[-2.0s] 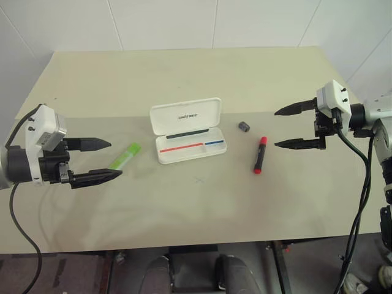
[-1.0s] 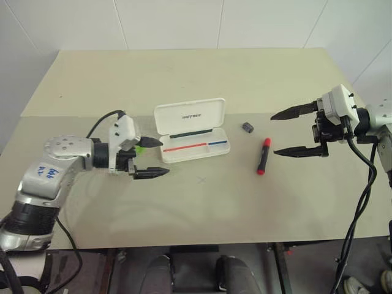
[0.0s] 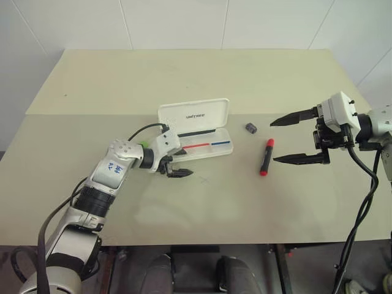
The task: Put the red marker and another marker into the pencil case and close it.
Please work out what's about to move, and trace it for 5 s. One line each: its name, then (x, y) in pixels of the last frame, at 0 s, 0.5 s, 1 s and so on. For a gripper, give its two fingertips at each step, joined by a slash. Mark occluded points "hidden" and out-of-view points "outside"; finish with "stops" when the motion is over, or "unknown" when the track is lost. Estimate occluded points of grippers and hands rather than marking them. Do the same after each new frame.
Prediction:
white pencil case: (195, 130) (194, 130) (205, 153) (205, 164) (204, 163) (202, 163) (205, 164) (203, 164) (204, 164) (200, 165) (200, 165)
red and black marker: (266, 157) (265, 157) (266, 157) (266, 157) (265, 157) (263, 156) (266, 157) (264, 157) (268, 159) (292, 115) (235, 134)
left gripper: (187, 153)/(194, 172) (188, 157)/(190, 162) (194, 182)/(196, 188) (193, 188)/(194, 200) (187, 180)/(189, 204) (173, 167)/(179, 200) (151, 153)/(162, 189) (151, 153)/(162, 189) (163, 146)/(175, 183) (161, 150)/(171, 187) (139, 151)/(150, 187)
right gripper: (269, 125)/(273, 159) (269, 126)/(272, 160) (268, 129)/(272, 163) (267, 129)/(271, 164) (268, 131)/(268, 163) (271, 134)/(263, 157) (269, 137)/(261, 140) (271, 156)/(255, 154) (267, 154)/(261, 154) (283, 107)/(279, 112) (227, 127)/(225, 137)

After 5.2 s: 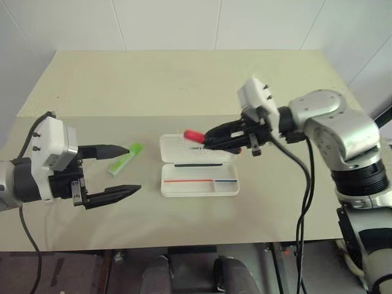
red and black marker: (213, 142) (203, 167) (200, 173) (200, 175) (199, 172) (198, 170) (197, 169) (200, 169) (202, 169) stops
green marker: (126, 159) (123, 160) (121, 160) (121, 160) (121, 160) (118, 161) (115, 161) (137, 165) (175, 176) (190, 182) (192, 186)
left gripper: (130, 151)/(141, 187) (139, 156)/(151, 193) (141, 157)/(153, 194) (136, 156)/(148, 192) (104, 146)/(121, 171) (105, 148)/(119, 164) (115, 153)/(124, 162) (143, 157)/(148, 169) (183, 168)/(185, 181) (198, 167)/(201, 186) (200, 161)/(204, 190)
right gripper: (205, 135)/(203, 146) (194, 162)/(194, 171) (190, 166)/(192, 182) (188, 152)/(195, 181) (207, 100)/(209, 133) (212, 98)/(211, 132) (211, 111)/(209, 144) (218, 122)/(219, 158) (227, 142)/(231, 177) (231, 150)/(235, 184) (232, 148)/(235, 182)

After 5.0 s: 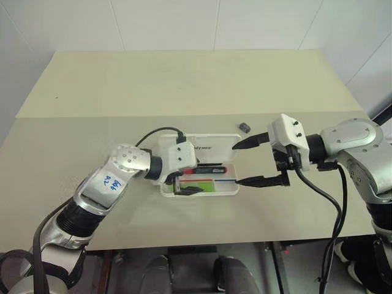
small dark gray eraser: (244, 128) (244, 127) (239, 126) (237, 127) (239, 125) (242, 118) (236, 138) (222, 183) (220, 186) stops
left gripper: (200, 161)/(204, 190) (175, 107)/(191, 141) (161, 100)/(182, 129) (157, 106)/(179, 132) (156, 108)/(178, 134) (161, 114)/(181, 141) (170, 125)/(186, 155) (173, 132)/(188, 162) (168, 124)/(182, 152) (153, 99)/(168, 121) (157, 104)/(164, 115)
right gripper: (232, 148)/(235, 182) (258, 92)/(244, 114) (259, 105)/(241, 118) (248, 117)/(234, 125) (241, 120)/(232, 125) (240, 114)/(236, 117) (231, 136)/(231, 141) (217, 176)/(221, 187) (220, 158)/(227, 181) (237, 123)/(242, 157) (244, 108)/(242, 143)

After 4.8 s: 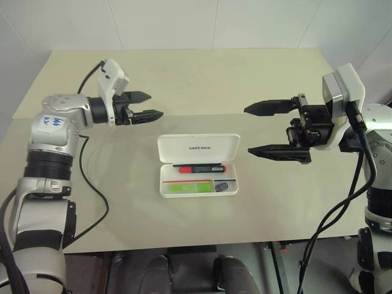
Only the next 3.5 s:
white pencil case: (198, 165) (199, 165) (198, 167) (199, 176) (200, 178) stops
left gripper: (151, 97)/(164, 113) (165, 114)/(165, 116) (172, 134)/(172, 137) (174, 152)/(174, 155) (175, 165)/(175, 168) (178, 181)/(178, 183) (148, 165)/(153, 175) (111, 153)/(126, 171)
right gripper: (244, 110)/(247, 150) (244, 104)/(234, 132) (243, 102)/(234, 133) (242, 104)/(235, 135) (242, 104)/(235, 136) (241, 104)/(235, 136) (250, 119)/(246, 149) (258, 132)/(256, 159)

